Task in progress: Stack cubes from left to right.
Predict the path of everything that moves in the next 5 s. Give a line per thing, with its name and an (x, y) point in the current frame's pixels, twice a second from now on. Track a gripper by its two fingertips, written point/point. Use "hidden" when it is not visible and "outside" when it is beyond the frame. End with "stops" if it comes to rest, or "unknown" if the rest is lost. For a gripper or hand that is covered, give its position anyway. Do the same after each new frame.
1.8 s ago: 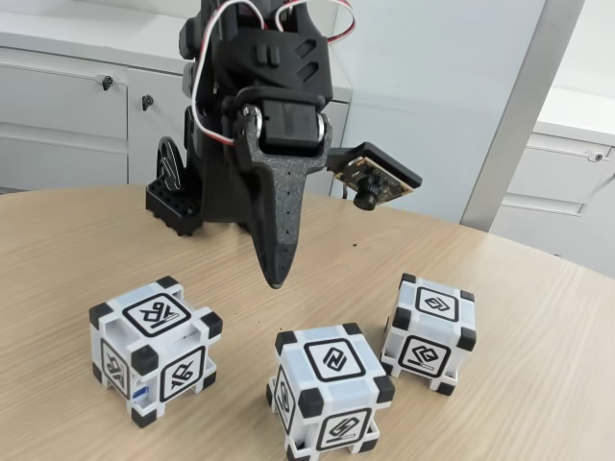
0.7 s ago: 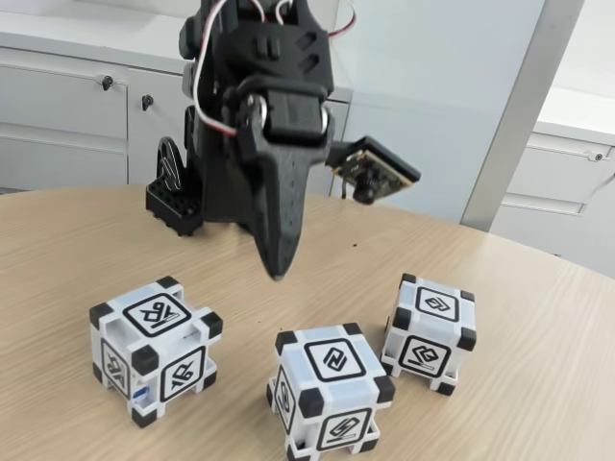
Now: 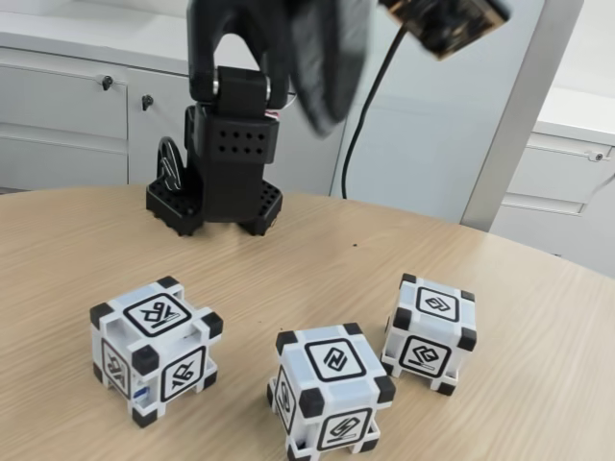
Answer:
white cube with black corners and symbols: (429, 333) (429, 333) (429, 333) (429, 333) (429, 333) (429, 333) (429, 333) (429, 333) (429, 333) (426, 332) (414, 327)
gripper: (323, 130)/(328, 126) (450, 112)/(511, 91) (413, 247)/(522, 263) (391, 243)/(506, 260) (369, 274)/(475, 300) (388, 292)/(501, 317) (361, 314)/(461, 351) (381, 308)/(469, 337) (387, 304)/(470, 334) (374, 311)/(461, 349) (374, 313)/(439, 342)

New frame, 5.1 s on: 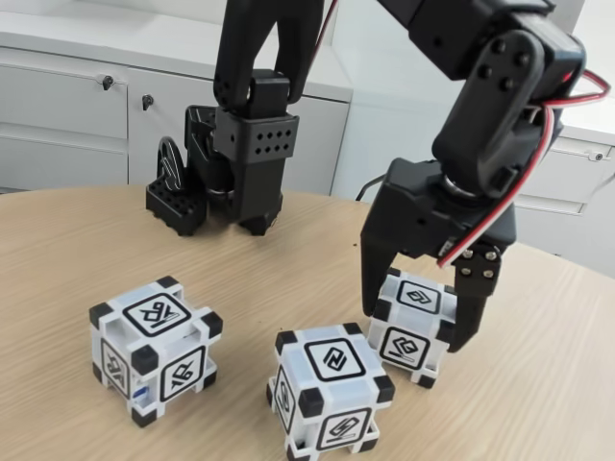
white cube with black corners and symbols: (411, 326) (409, 324) (453, 265) (303, 197) (238, 211) (174, 226) (162, 243) (163, 260) (163, 271) (162, 283) (164, 284)
gripper: (373, 313)/(435, 341) (374, 312)/(433, 340) (412, 259)/(496, 280) (259, 218)/(321, 235) (103, 198)/(99, 222) (146, 217)/(162, 260) (133, 231)/(149, 272) (146, 244)/(164, 289) (144, 244)/(170, 305) (149, 237)/(176, 305) (178, 212)/(218, 282)

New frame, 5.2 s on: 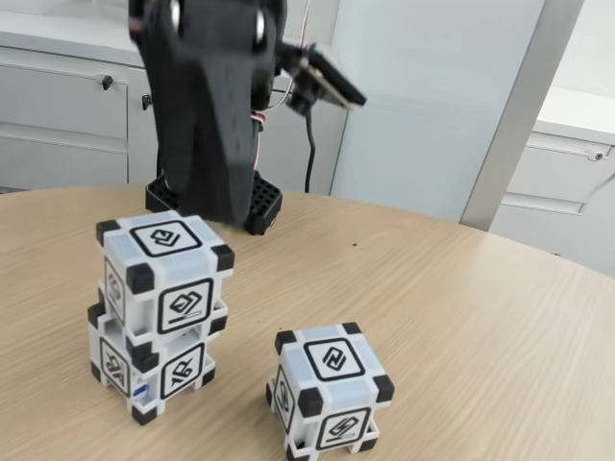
white cube with black corners and symbols: (329, 392) (329, 392) (329, 392) (329, 392) (328, 391) (322, 384) (317, 378) (319, 344) (340, 251) (377, 86) (342, 40)
gripper: (175, 188)/(217, 241) (288, 180)/(379, 207) (328, 250)/(425, 293) (309, 321)/(381, 404) (318, 335)/(393, 419) (306, 346)/(368, 437) (296, 355)/(336, 424) (297, 350)/(330, 407) (315, 245)/(360, 274) (360, 89)/(421, 42) (344, 44)/outside

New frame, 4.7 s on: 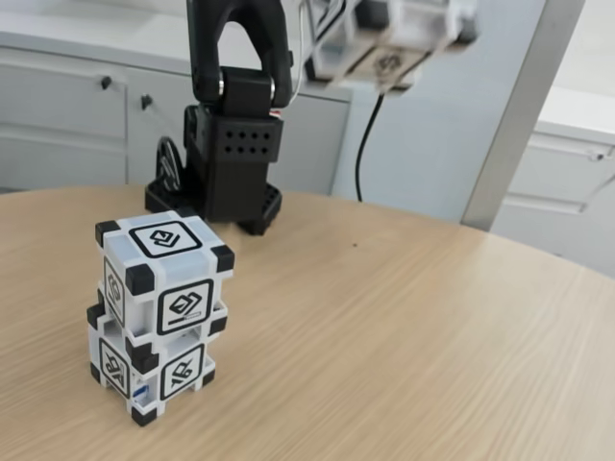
white cube with black corners and symbols: (389, 21) (311, 52) (232, 82) (184, 99) (186, 155) (184, 158) (190, 175) (194, 189) stops
gripper: (352, 43)/outside (284, 60)/(326, 20) (173, 105)/(176, 100) (176, 130)/(183, 141) (183, 159)/(184, 186) (184, 162)/(182, 191) (187, 172)/(185, 207) (187, 168)/(183, 219) (195, 80)/(196, 47) (218, 61)/(218, 60) (358, 43)/(358, 43)

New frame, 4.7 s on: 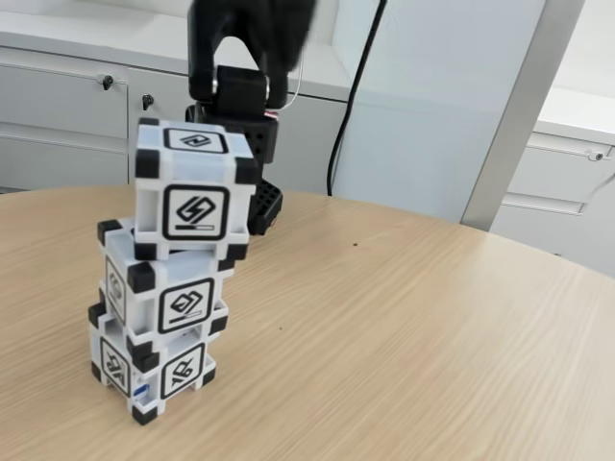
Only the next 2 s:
gripper: (287, 69)/(287, 69) outside (367, 68)/(367, 68) (320, 280)/(320, 280) (316, 284)/(316, 284)

